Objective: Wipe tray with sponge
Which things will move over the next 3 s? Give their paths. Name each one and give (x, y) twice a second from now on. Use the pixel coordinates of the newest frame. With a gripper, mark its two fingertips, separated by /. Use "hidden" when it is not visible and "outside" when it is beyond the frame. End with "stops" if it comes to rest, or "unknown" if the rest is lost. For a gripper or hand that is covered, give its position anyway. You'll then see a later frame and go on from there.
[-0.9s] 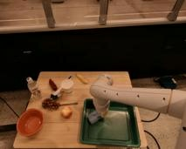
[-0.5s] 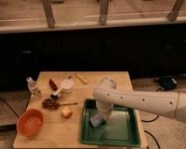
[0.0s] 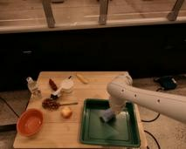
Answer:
blue sponge: (108, 115) (101, 115) (106, 117) (110, 119) (109, 120) (103, 119) (98, 118)
robot's right gripper: (116, 113)/(114, 111) (107, 114)/(105, 112) (103, 120)/(101, 118) (117, 120)/(115, 118) (121, 115)/(119, 113) (107, 115)/(105, 113) (105, 115)/(103, 114)

